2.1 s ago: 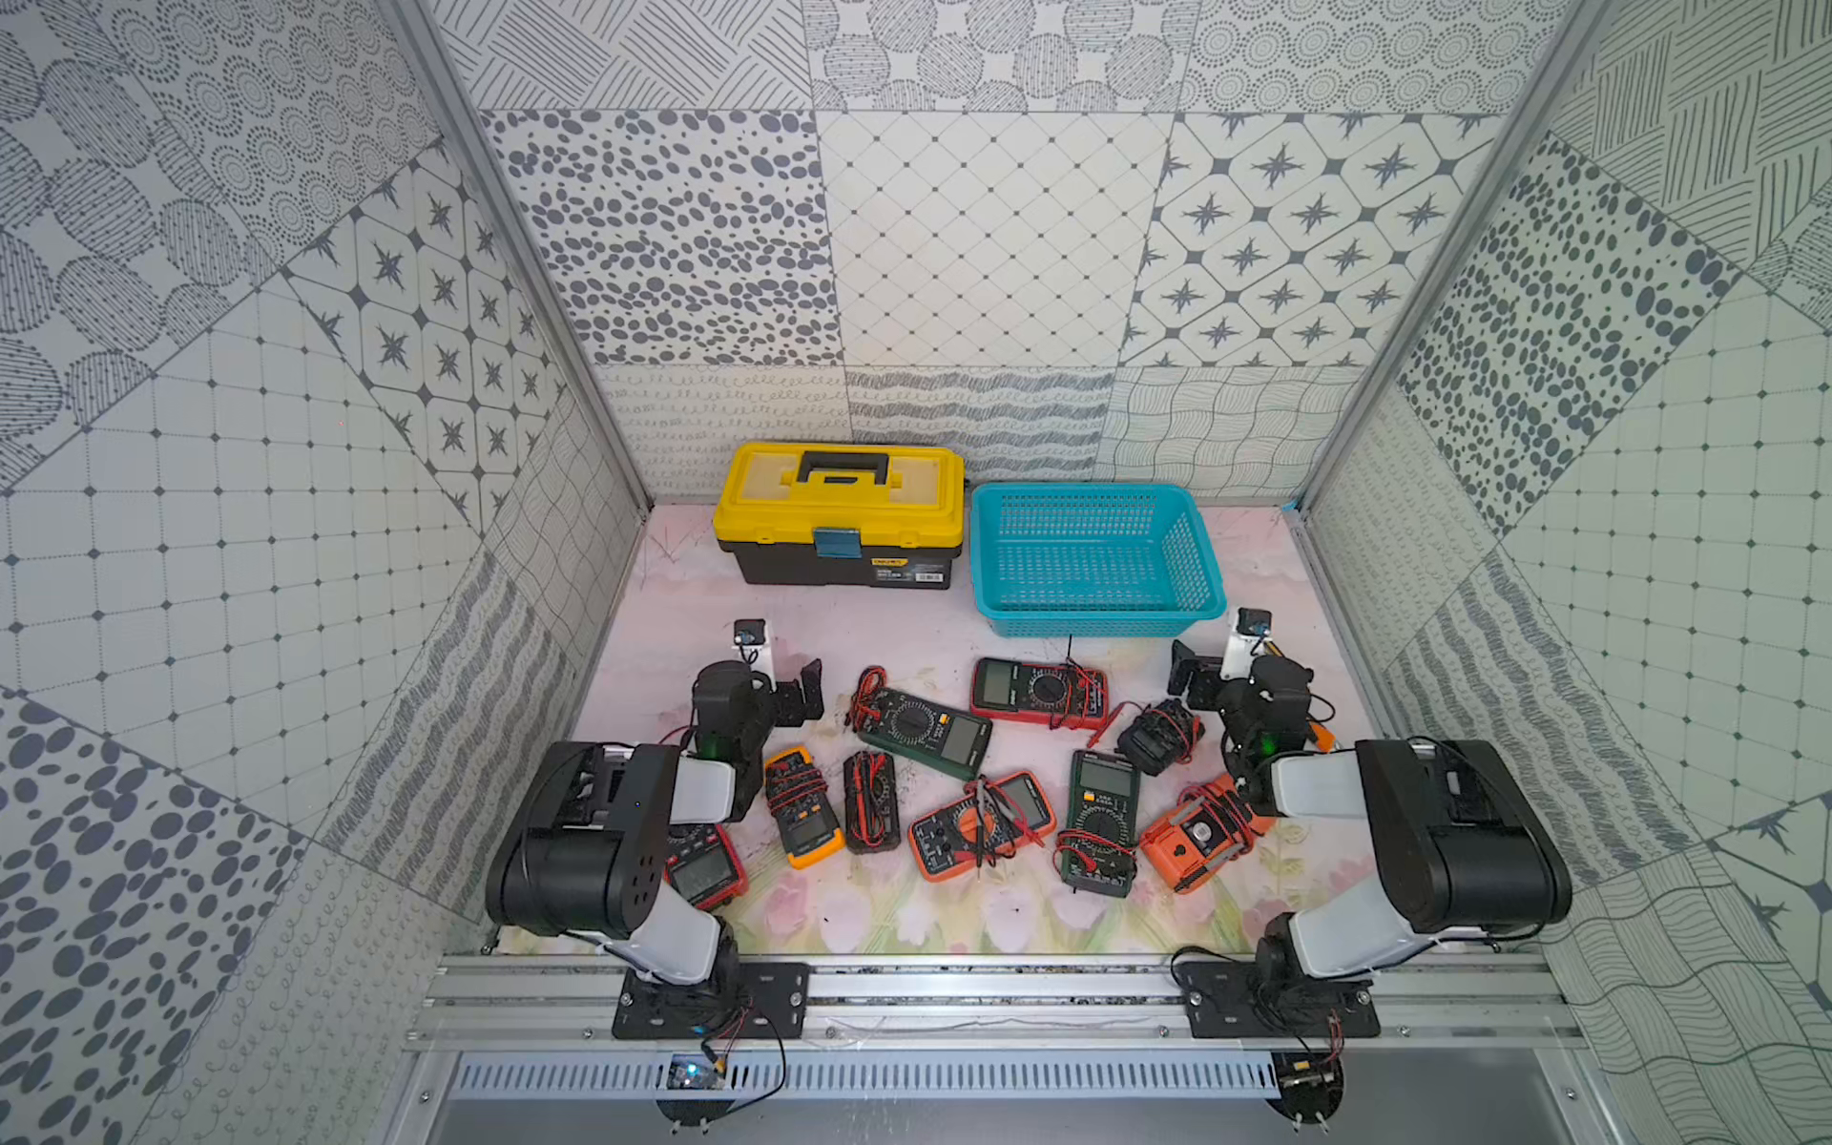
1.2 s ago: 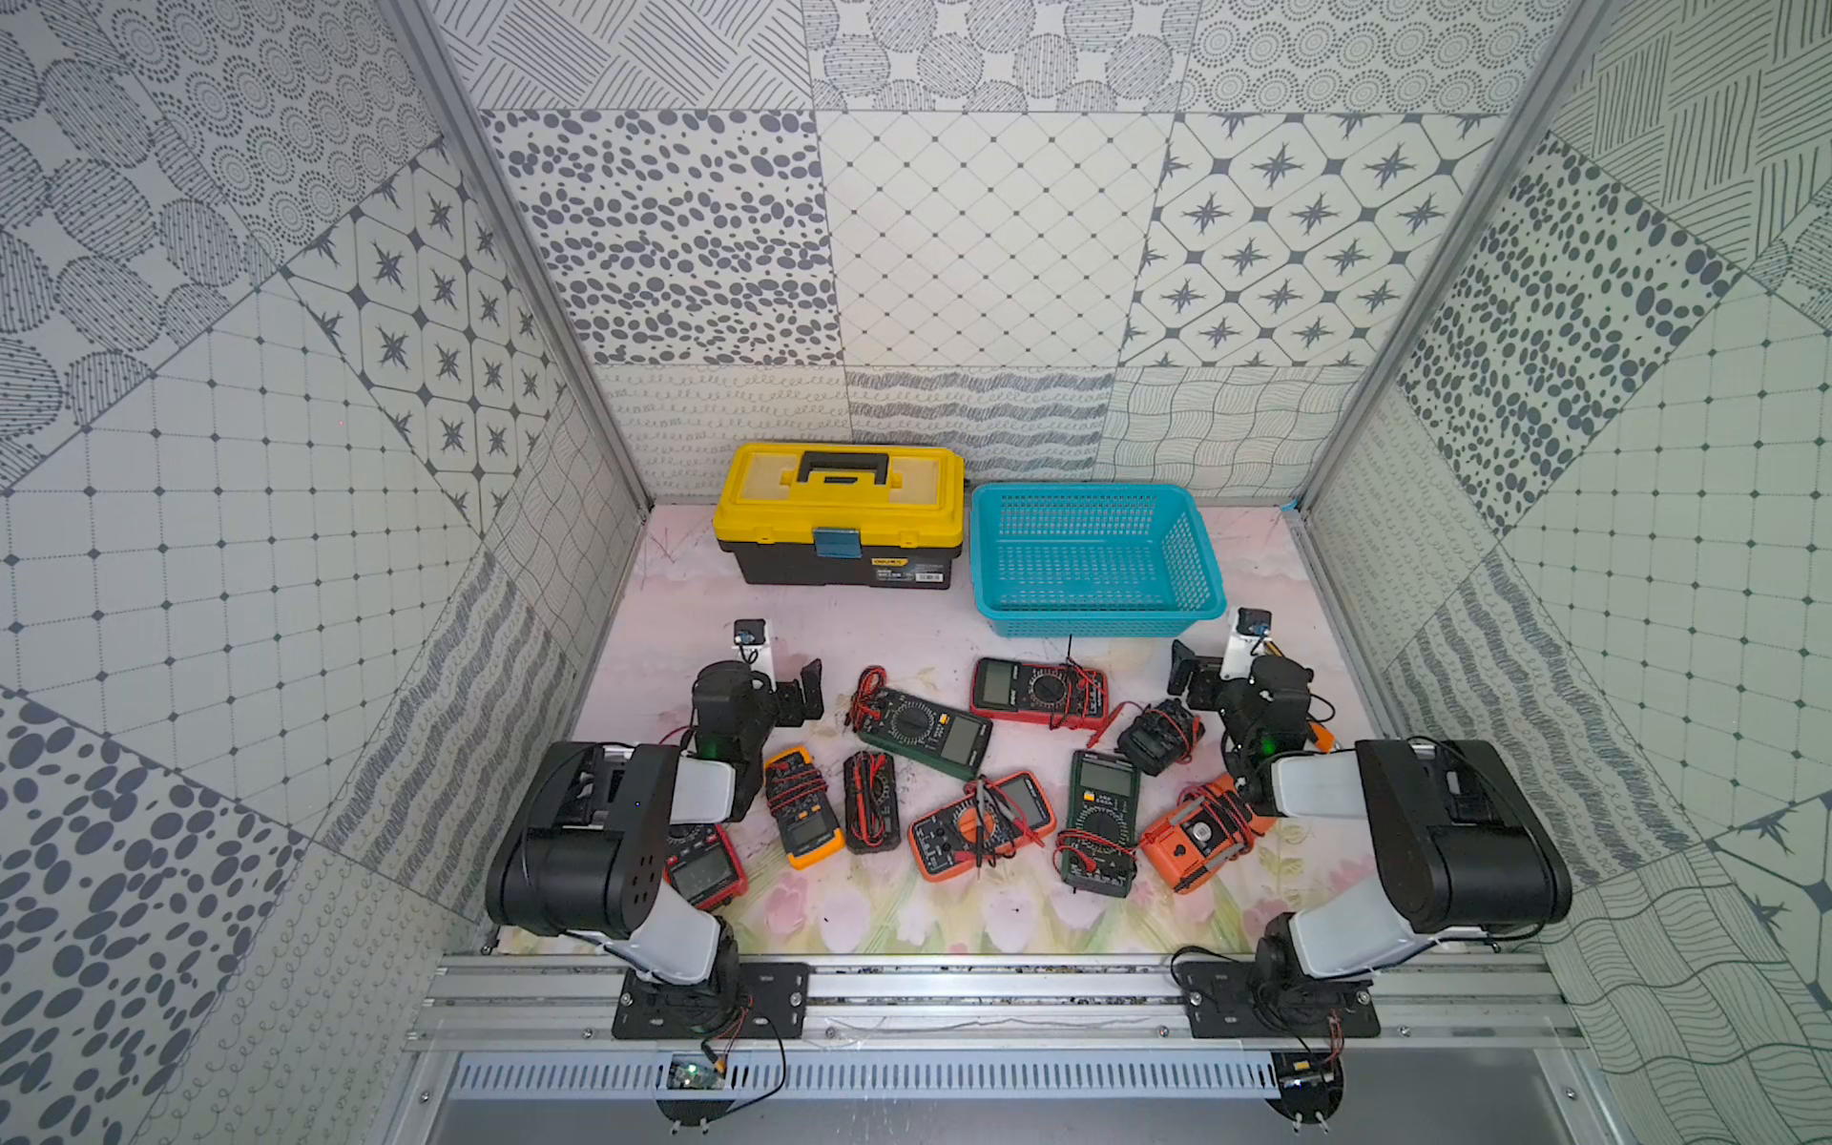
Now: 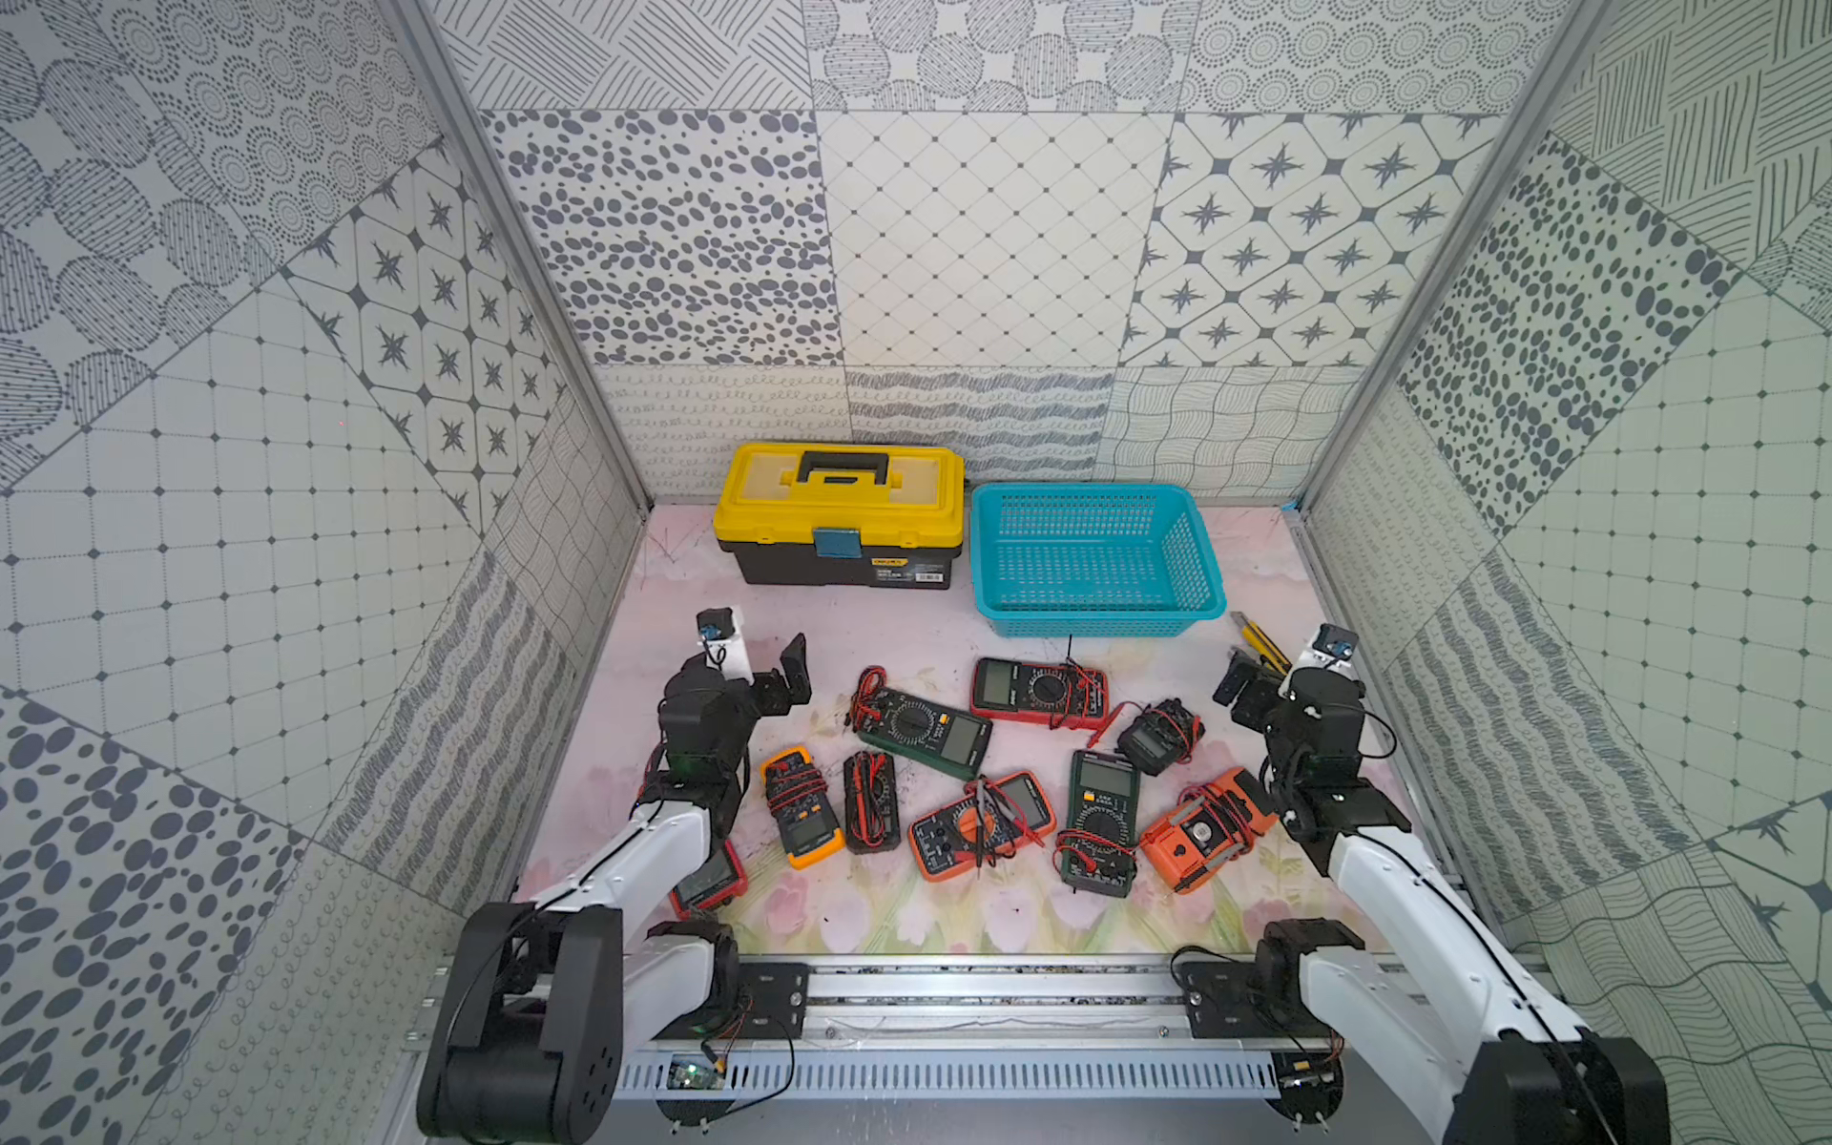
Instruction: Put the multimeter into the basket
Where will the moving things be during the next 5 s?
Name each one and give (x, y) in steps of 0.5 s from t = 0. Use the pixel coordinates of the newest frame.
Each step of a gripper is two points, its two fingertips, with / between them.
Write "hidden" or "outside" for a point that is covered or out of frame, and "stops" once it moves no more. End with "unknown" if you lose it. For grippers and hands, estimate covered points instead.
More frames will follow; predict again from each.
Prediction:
small orange multimeter: (1208, 830) (1208, 830) (1208, 830) (1208, 830) (1208, 833) (1213, 785) (1220, 716) (1200, 606) (1144, 495) (1139, 524) (1138, 559)
robot's left gripper: (734, 643)/(803, 640) (782, 626)/(849, 623) (791, 627)/(856, 619) (797, 631)/(861, 625) (797, 632)/(862, 628) (797, 632)/(862, 628) (783, 631)/(851, 626) (775, 636)/(843, 626) stops
robot's right gripper: (1235, 655)/(1307, 684) (1188, 711)/(1260, 741) (1142, 716)/(1206, 760) (1177, 746)/(1242, 801) (1178, 808)/(1241, 868) (1166, 814)/(1216, 862) (1199, 779)/(1260, 827) (1158, 582)/(1227, 594) (1117, 494)/(1176, 486) (1110, 538)/(1163, 535) (1112, 579)/(1166, 576)

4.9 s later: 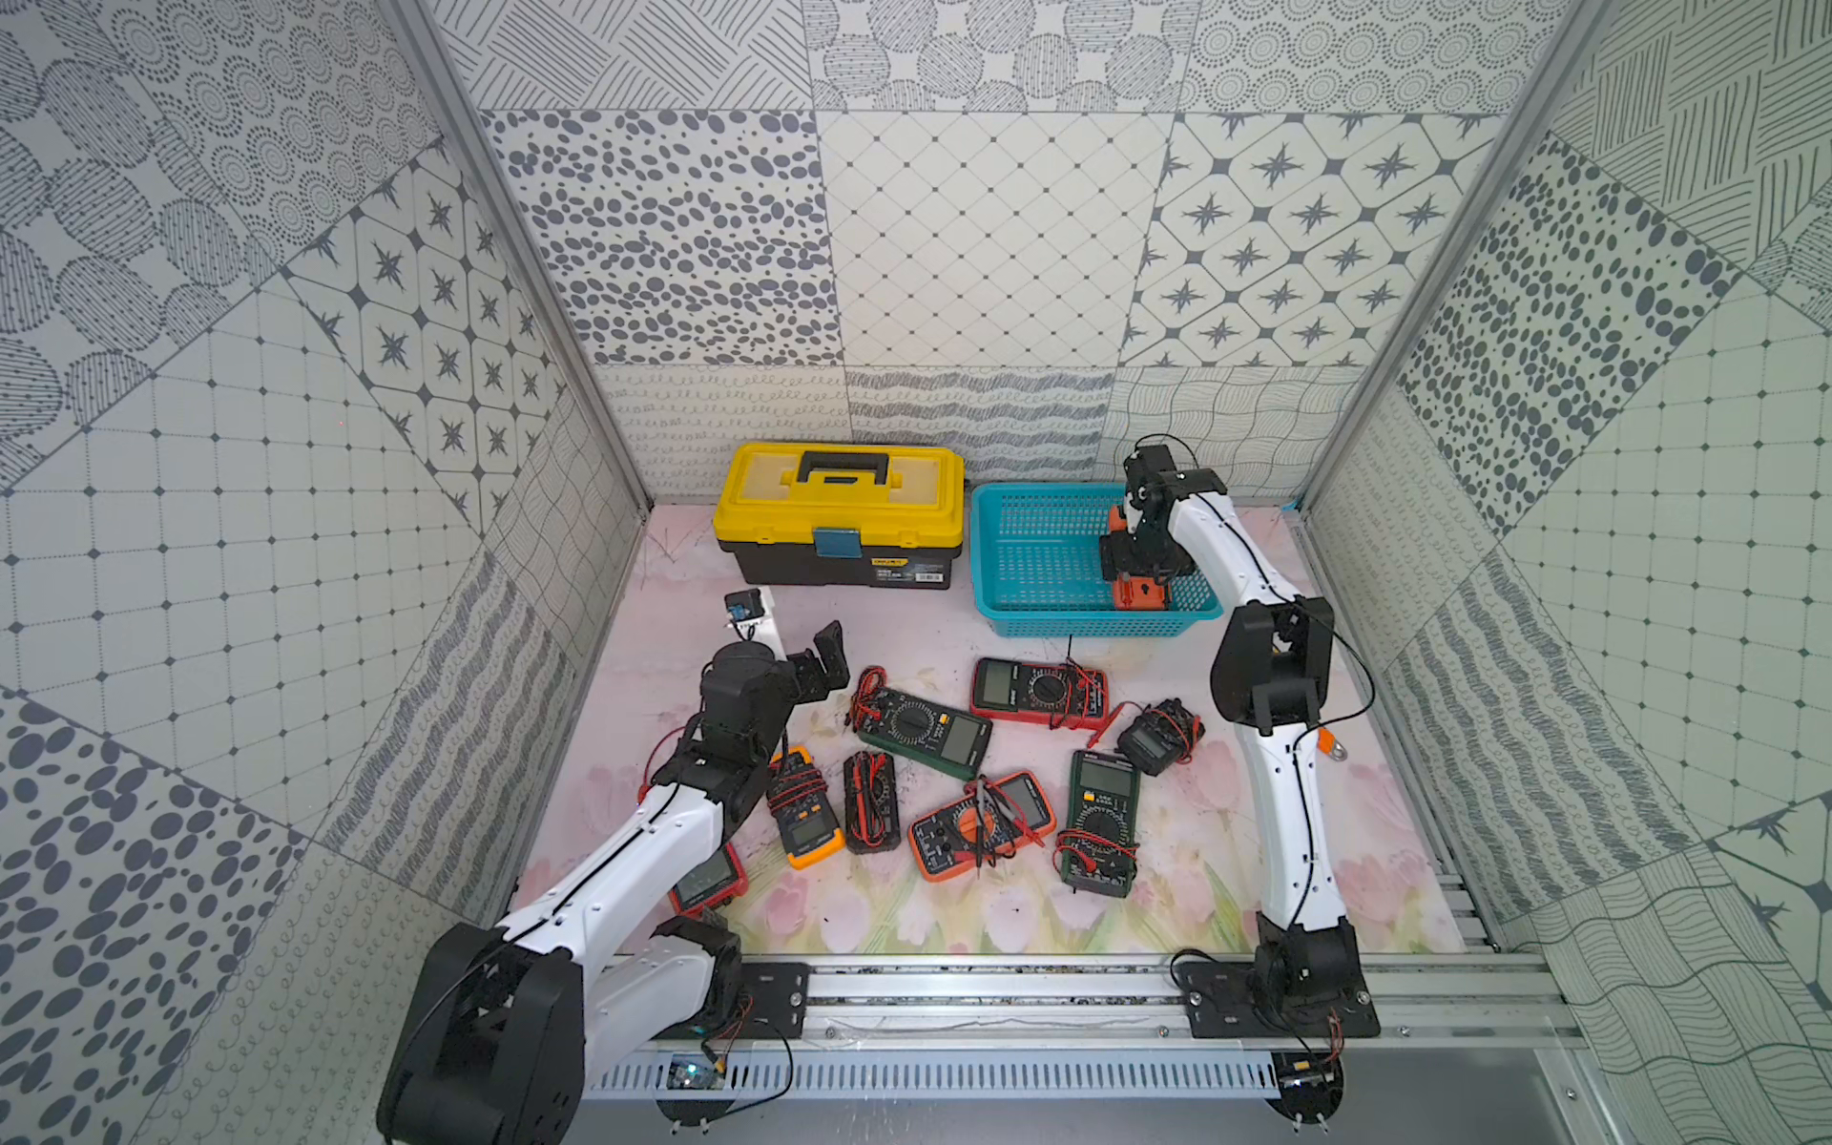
dark green multimeter: (1099, 822) (1099, 822) (1099, 822) (1099, 822) (1099, 822) (1099, 822) (1099, 822) (1100, 821) (1101, 807) (1093, 747) (1104, 630)
robot's right gripper: (1111, 574)/(1164, 572) (1122, 583)/(1177, 582) (1129, 594)/(1183, 595) (1122, 562)/(1185, 558) (1085, 578)/(1152, 562) (1066, 731)/(1143, 728) (1068, 800)/(1144, 819) (1066, 815)/(1138, 836) (1070, 816)/(1135, 829) (1059, 755)/(1125, 757) (1074, 611)/(1138, 616)

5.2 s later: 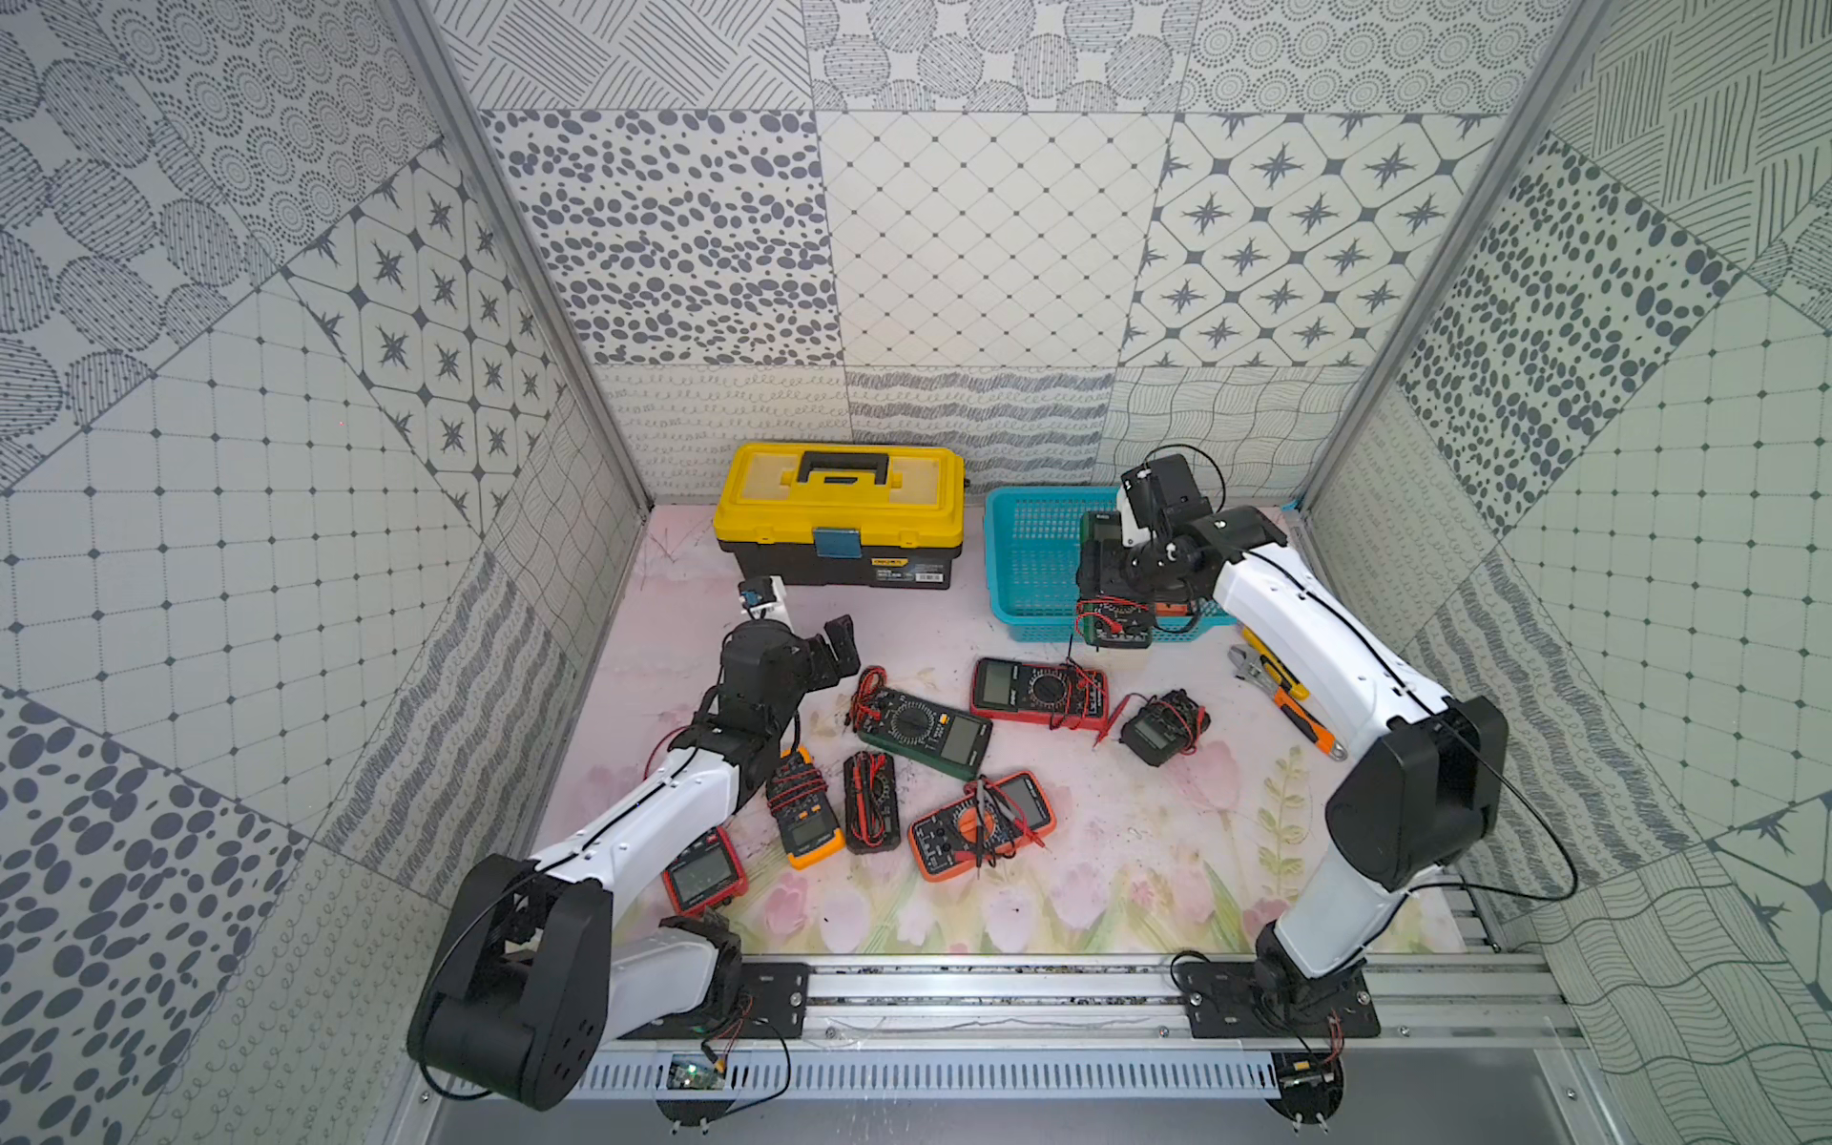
robot's right gripper: (1080, 577)/(1142, 582) (1070, 519)/(1125, 523) (1069, 548)/(1124, 547) (1078, 575)/(1130, 574) (1077, 585)/(1129, 585) (1078, 571)/(1139, 567) (1039, 619)/(1100, 592) (1023, 719)/(1066, 670) (1014, 711)/(1047, 656) stops

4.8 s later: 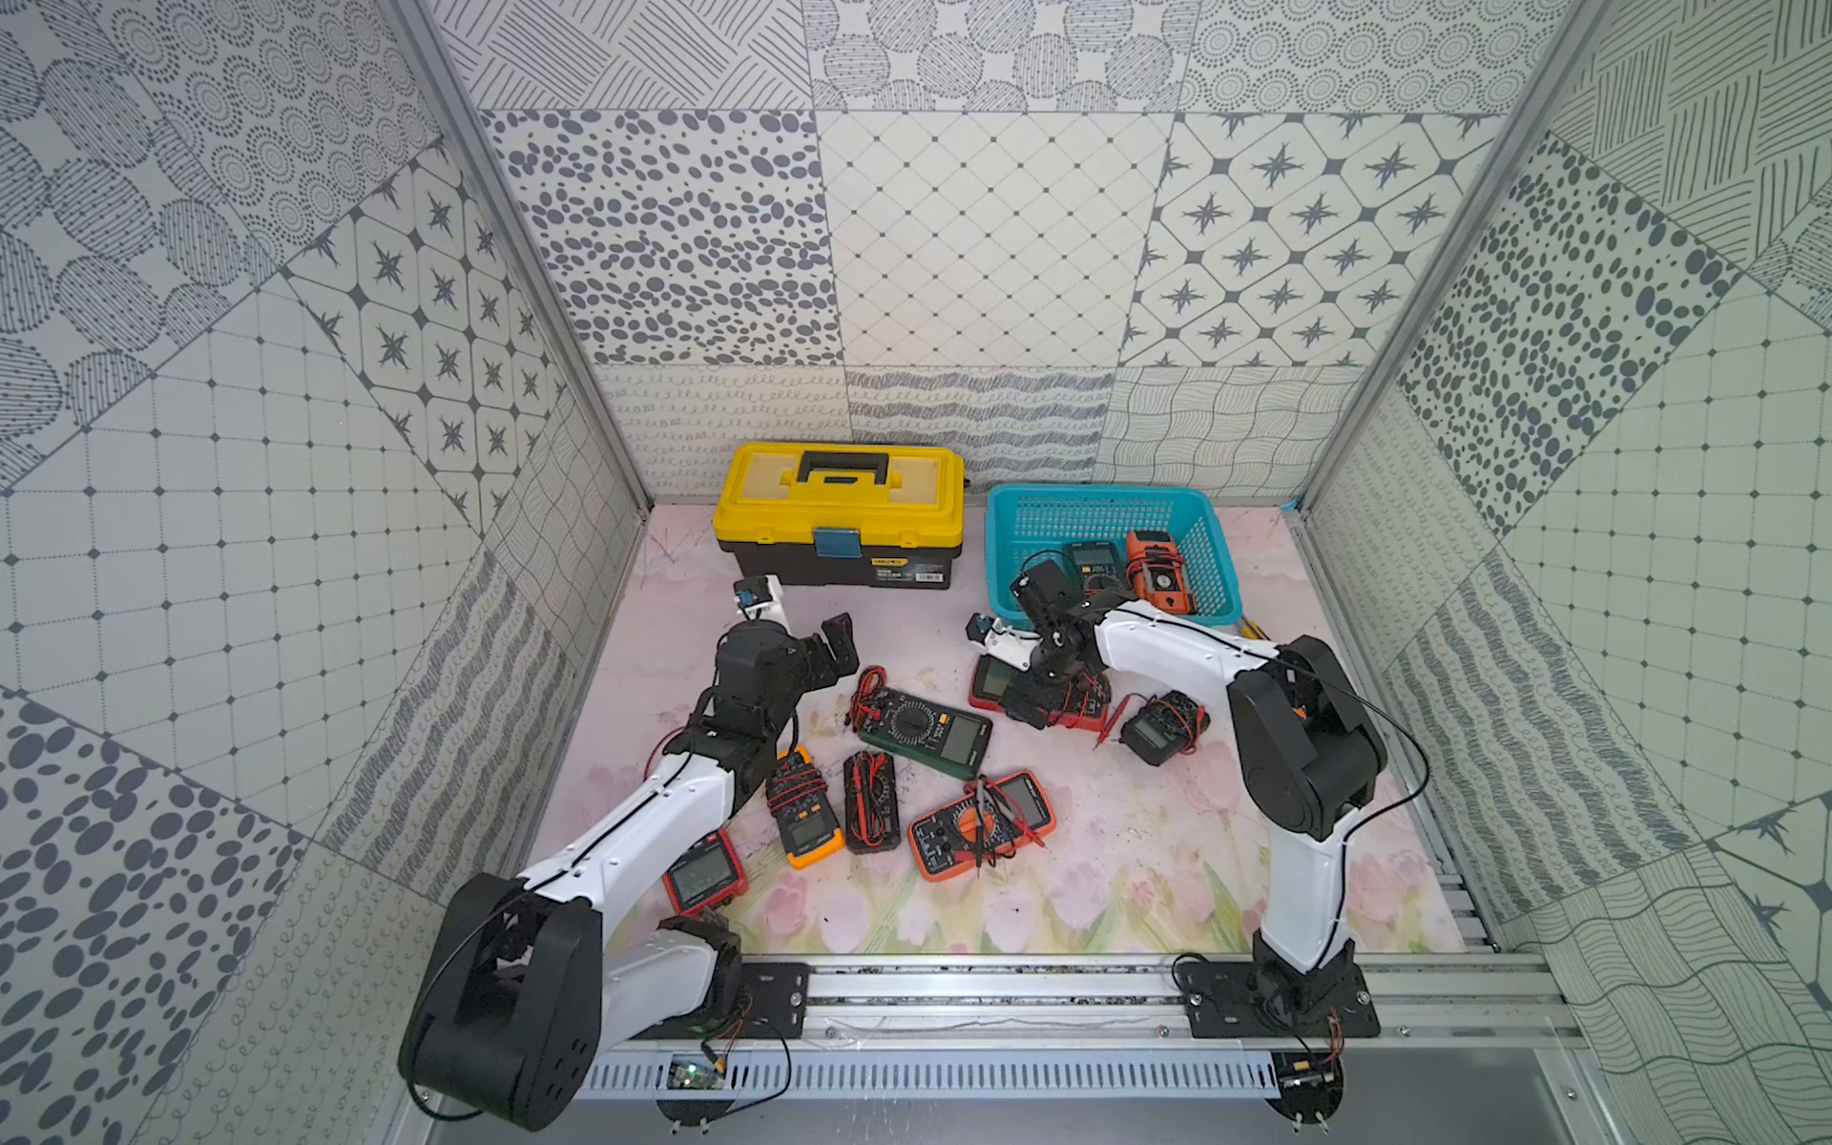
robot's left gripper: (784, 635)/(848, 619) (784, 636)/(848, 619) (785, 638)/(849, 621) (783, 636)/(848, 620) (783, 635)/(848, 620) (782, 634)/(847, 618) (793, 627)/(854, 615) (888, 631)/(937, 629) (957, 659)/(991, 659) (975, 675)/(996, 675) (981, 668)/(993, 668)
robot's right gripper: (1009, 716)/(1037, 663) (1015, 731)/(1048, 679) (1020, 733)/(1058, 683) (1017, 736)/(1050, 685) (1017, 738)/(1048, 687) (1018, 735)/(1050, 684) (1020, 721)/(1067, 680) (1072, 697)/(1139, 711) (1068, 733)/(1123, 771) (1063, 702)/(1105, 744) (1064, 709)/(1086, 737)

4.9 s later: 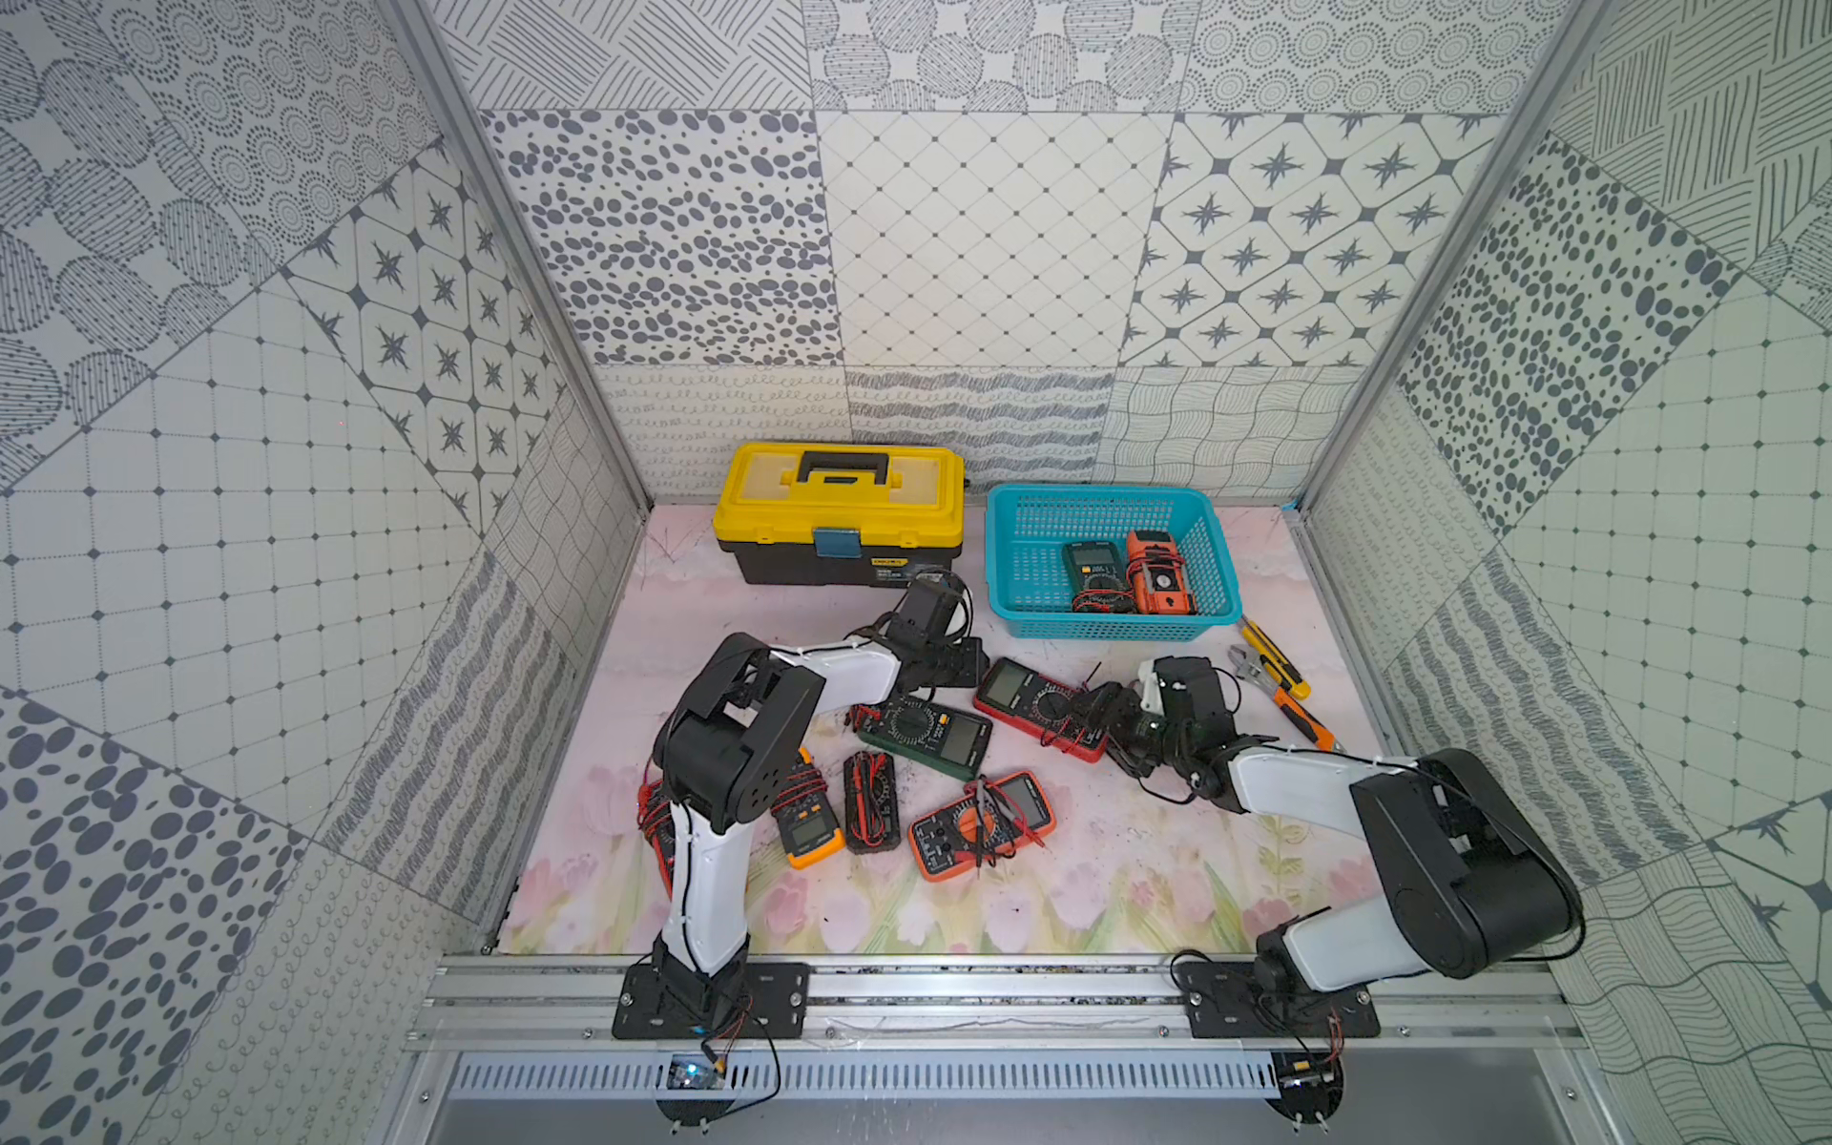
red and black multimeter: (1042, 707) (1048, 698) (1053, 690) (1076, 604) (1079, 541) (1071, 549) (1064, 556) (1055, 565) (1048, 572) stops
robot's left gripper: (981, 668)/(994, 668) (981, 674)/(994, 674) (965, 679)/(989, 678) (908, 635)/(947, 631) (894, 635)/(936, 631) (897, 637)/(939, 636) (900, 641)/(942, 640) stops
robot's right gripper: (1064, 706)/(1090, 738) (1053, 688)/(1067, 706) (1065, 682)/(1079, 699) (1098, 599)/(1111, 615) (1073, 524)/(1092, 546) (1049, 533)/(1068, 556) (1043, 529)/(1061, 552) (1038, 537)/(1053, 562) (1026, 539)/(1052, 578) (1031, 549)/(1068, 590) (1041, 554)/(1082, 591)

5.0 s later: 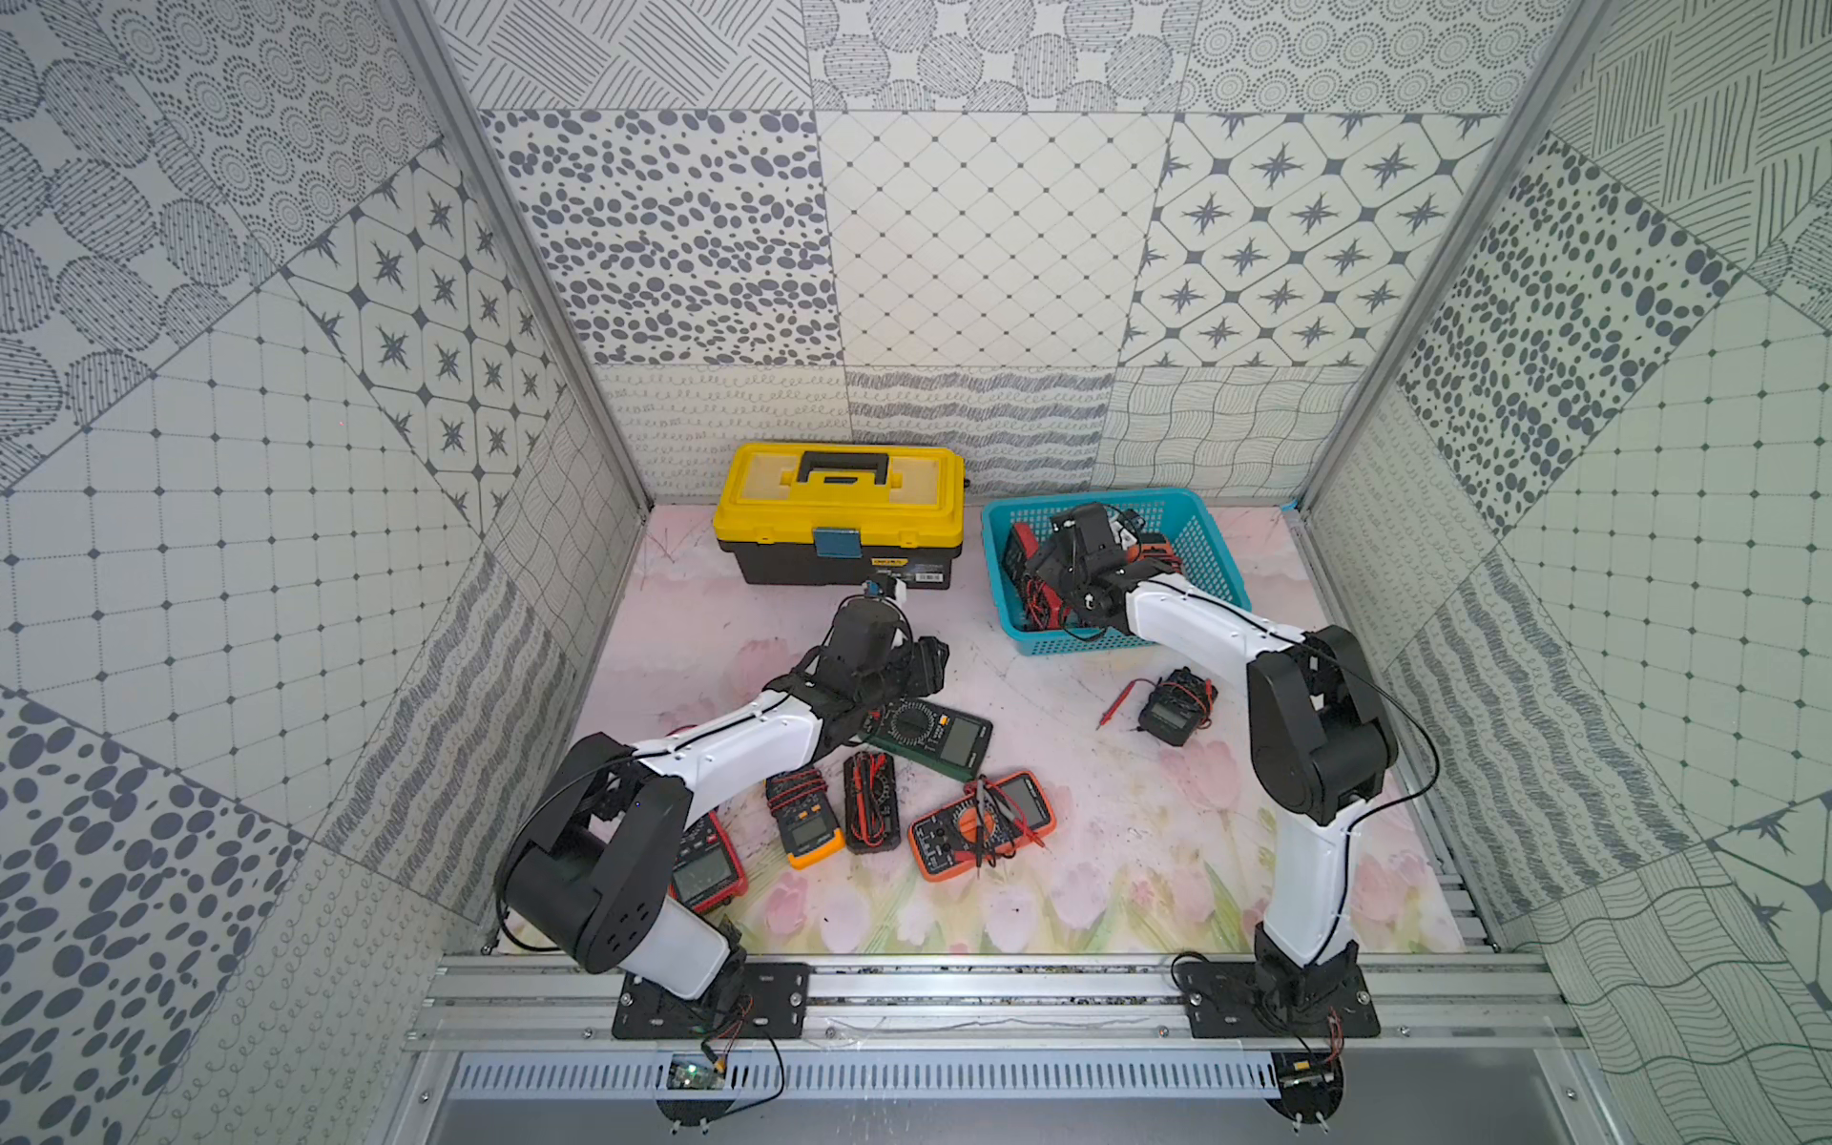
robot's left gripper: (908, 652)/(948, 650) (908, 652)/(948, 650) (910, 650)/(949, 648) (915, 650)/(954, 648) (907, 644)/(946, 640) (860, 656)/(897, 643) (931, 731)/(989, 751) (956, 802)/(997, 869) (947, 796)/(979, 867) stops
robot's right gripper: (1041, 554)/(1082, 592) (1039, 558)/(1082, 579) (1047, 570)/(1085, 580) (1044, 578)/(1062, 585) (1029, 559)/(1072, 568) (1015, 671)/(1085, 665) (1118, 740)/(1194, 761) (1141, 750)/(1212, 782) (1128, 745)/(1198, 776) stops

